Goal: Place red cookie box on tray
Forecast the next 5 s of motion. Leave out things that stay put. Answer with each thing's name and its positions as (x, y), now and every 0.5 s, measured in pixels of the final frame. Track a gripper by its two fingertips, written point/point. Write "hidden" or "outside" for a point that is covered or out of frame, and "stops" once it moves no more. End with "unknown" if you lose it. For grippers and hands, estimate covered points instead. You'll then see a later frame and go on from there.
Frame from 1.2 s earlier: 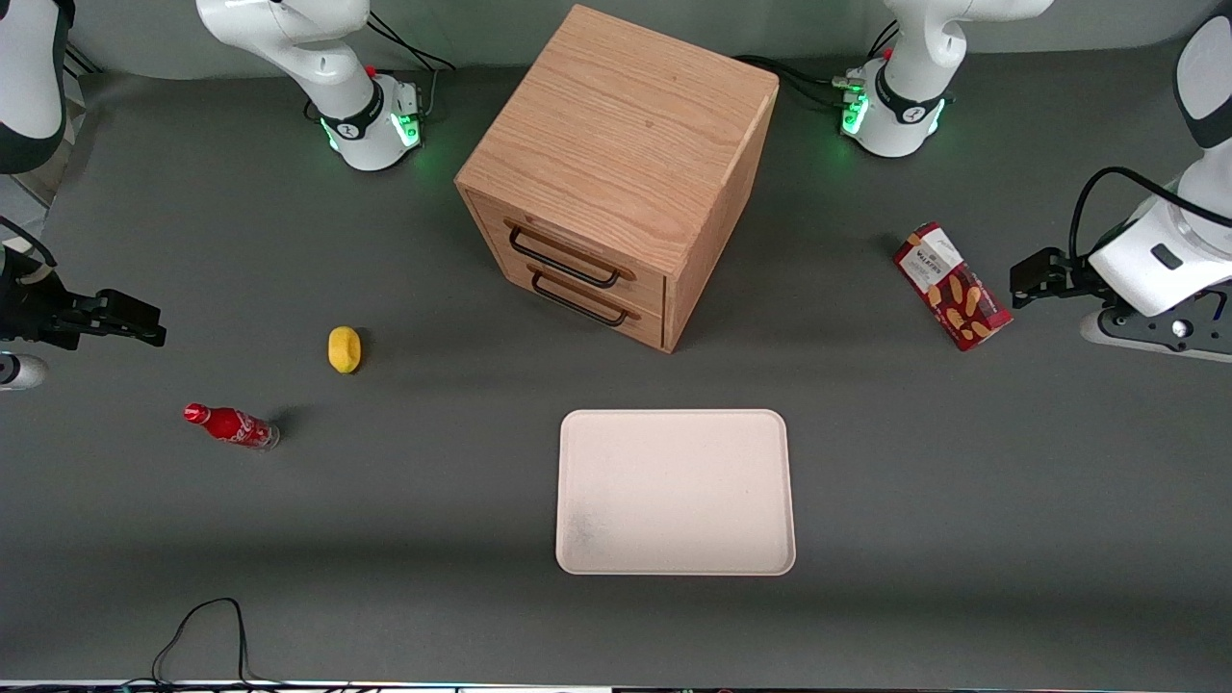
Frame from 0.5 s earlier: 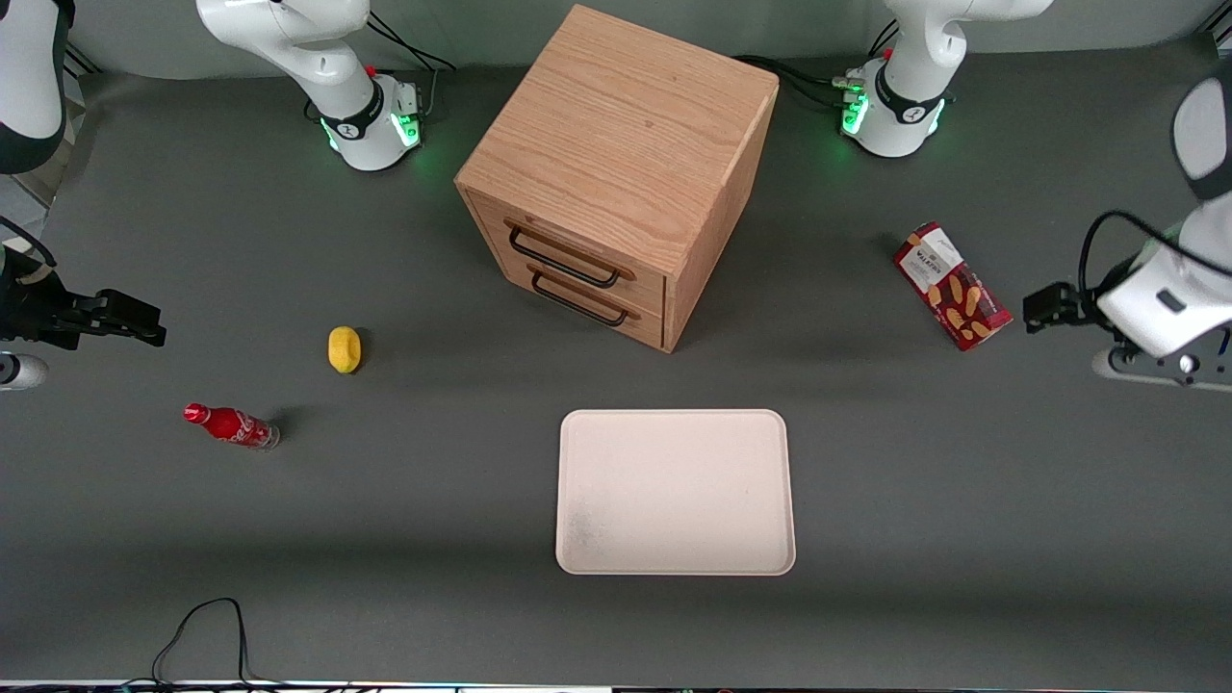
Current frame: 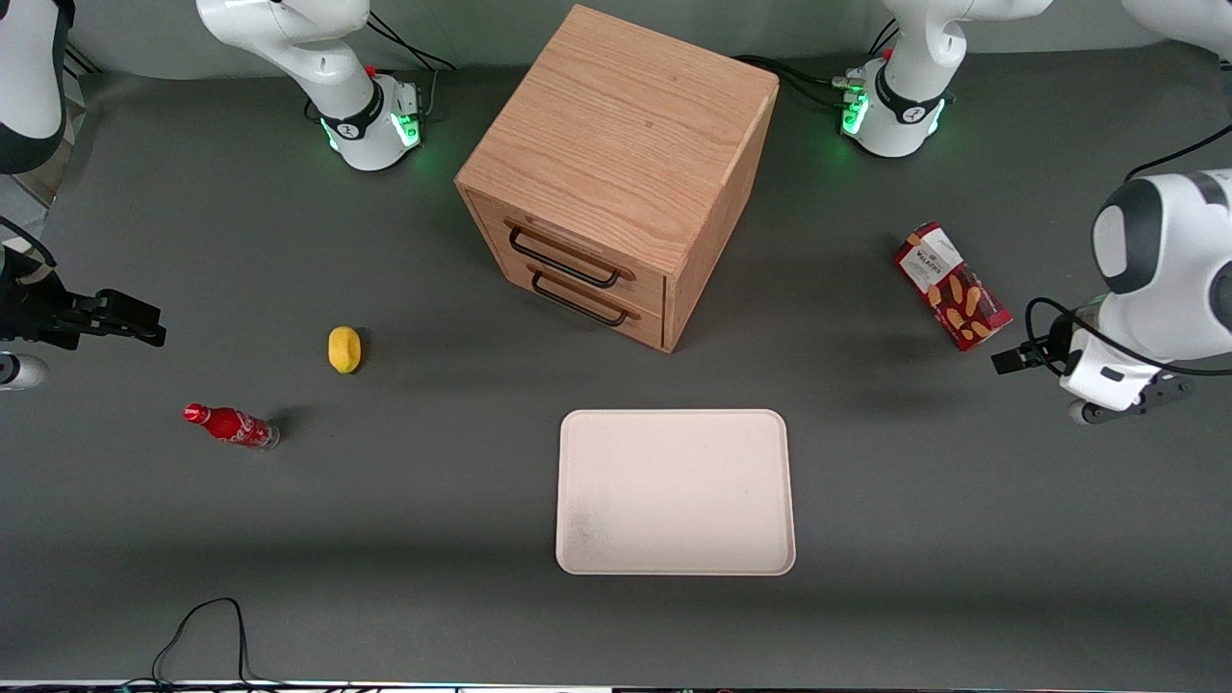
red cookie box: (953, 287) (953, 287) (953, 287) (949, 293) (942, 321) (924, 383) (851, 443) (789, 464) (770, 485) stops
gripper: (1001, 361)/(1060, 342) (981, 323)/(1024, 290) (950, 304)/(984, 273) (945, 287)/(951, 282) (945, 321)/(948, 320) (930, 393)/(933, 392) (844, 454)/(847, 454) (787, 468)/(790, 468) (764, 485)/(776, 486) (760, 483)/(819, 486) (926, 406)/(999, 404)

